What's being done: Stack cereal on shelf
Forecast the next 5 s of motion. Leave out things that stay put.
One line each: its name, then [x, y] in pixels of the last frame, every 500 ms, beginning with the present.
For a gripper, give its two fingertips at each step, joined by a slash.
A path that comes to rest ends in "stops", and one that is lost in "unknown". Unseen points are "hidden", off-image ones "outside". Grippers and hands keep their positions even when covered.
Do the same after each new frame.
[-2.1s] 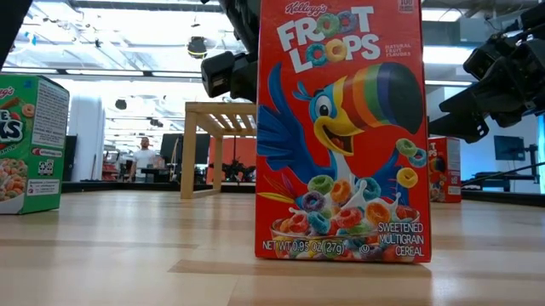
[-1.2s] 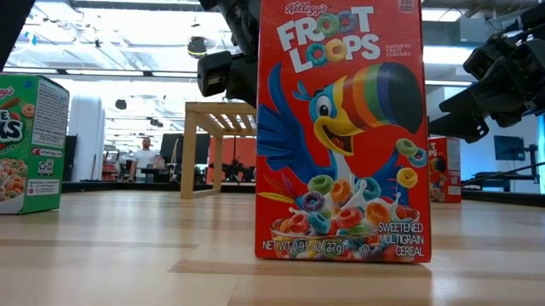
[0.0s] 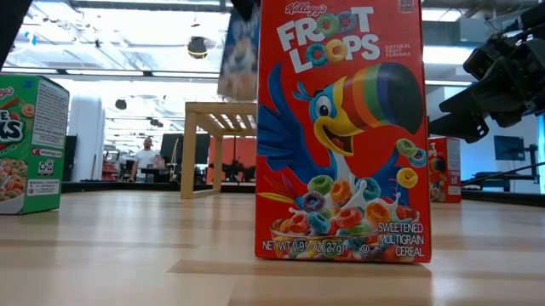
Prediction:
blue Frosted Flakes box: [246, 54] [247, 44] [245, 57] [243, 75] [242, 90] stops
robot's left gripper: [266, 20]/[250, 18] [245, 14]/[239, 14] [243, 67]/[241, 66] [240, 72]/[239, 71] [240, 72]/[239, 71] [234, 54]/[233, 53] [219, 26]/[214, 17] [170, 32]/[159, 18] [93, 54]/[68, 37] [73, 71]/[28, 49] [63, 82]/outside

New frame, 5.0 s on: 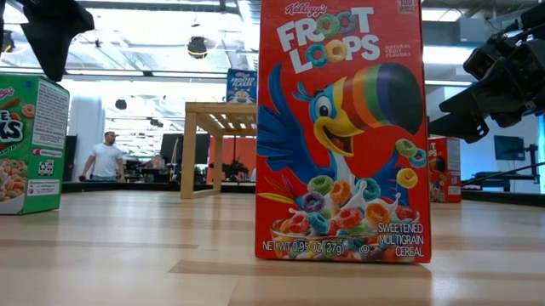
green Apple Jacks box: [23, 144] [23, 144] [23, 144] [20, 143] [96, 91] [173, 47] [250, 42] [279, 55] hidden hidden hidden
robot's left gripper: [63, 82]/outside [72, 94]/[8, 86] [64, 103]/[9, 99] [54, 102]/[20, 98] [79, 77]/[52, 70] [200, 12]/[190, 5] [254, 13]/[252, 11] [280, 24]/[278, 24] [295, 38]/[293, 38] [294, 45]/[293, 43] [296, 44]/[294, 43]

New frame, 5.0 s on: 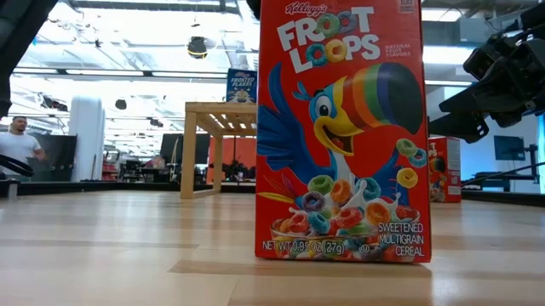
red Froot Loops box: [342, 128] [342, 128] [342, 128] [342, 128] [342, 128] [342, 128] [342, 128] [342, 128] [347, 128] [356, 128] [357, 128]
robot's left gripper: [296, 44]/[294, 43] [294, 40]/[293, 39] [286, 27]/[283, 25] [259, 21]/[252, 10] outside outside outside outside [331, 32]/outside [347, 55]/[342, 17] [346, 95]/[340, 75]

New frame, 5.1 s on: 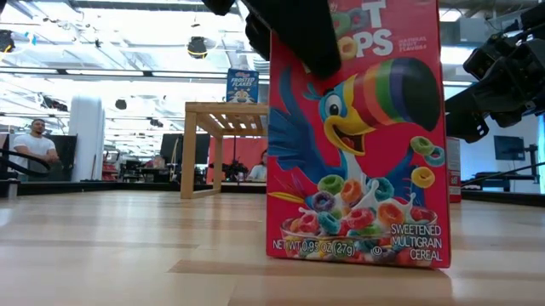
red Froot Loops box: [357, 128] [355, 122] [352, 88] [351, 91] [372, 81] [386, 77] [392, 75] [396, 72] [401, 68] [400, 62] [390, 52]
robot's left gripper: [347, 94]/[342, 76] [355, 89]/[357, 83] [346, 67]/[343, 62] [342, 79]/[343, 74] [355, 72]/[359, 64] [368, 67]/[375, 60] [384, 52]/[392, 45] [384, 51]/[393, 44] [385, 51]/[394, 42] [356, 29]/[367, 13] [286, 12]/outside
robot's right gripper: [438, 110]/[422, 132] [438, 110]/[422, 132] [438, 110]/[422, 132] [440, 116]/[420, 128] [432, 101]/[419, 128] [437, 12]/[413, 49] [421, 15]/[398, 46] [403, 22]/[387, 45] [400, 28]/[390, 43] [398, 32]/[389, 46] [390, 25]/[387, 35]

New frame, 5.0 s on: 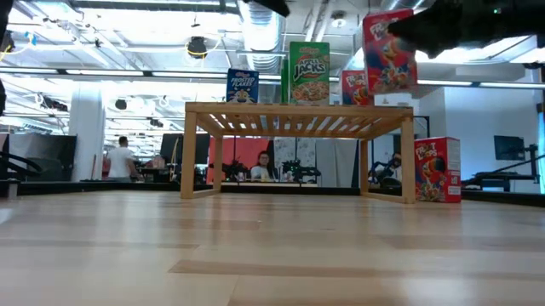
red Froot Loops box: [390, 52] [389, 57] [374, 69] [359, 81] [364, 81] stops
robot's left gripper: [286, 12]/outside [260, 10]/outside [259, 12]/outside [259, 12]/outside [238, 4]/outside [178, 20]/outside [141, 65]/[126, 48] [142, 99]/[131, 89] [140, 106]/[130, 97] [139, 109]/[128, 101] [139, 110]/[128, 102]
robot's right gripper: [390, 25]/[387, 35] [391, 32]/[388, 41] [375, 53]/[372, 61] [361, 63]/[359, 70] [365, 66]/[364, 73] stops

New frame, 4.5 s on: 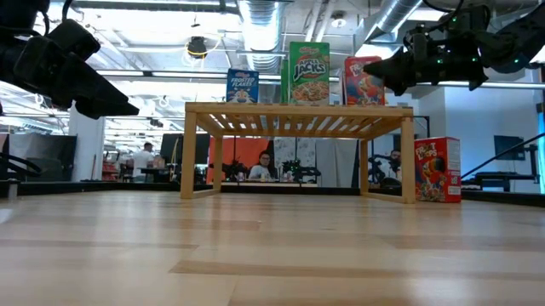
robot's right gripper: [365, 66]/[363, 74] [365, 67]/[363, 74] [365, 72]/[364, 81] [365, 76]/[365, 89] [381, 65]/[381, 79] [390, 62]/[386, 80] [366, 60]/[366, 78] [358, 75]/[363, 90] [359, 79]/[366, 93] [363, 80]/[370, 94] [392, 70]/[401, 83]

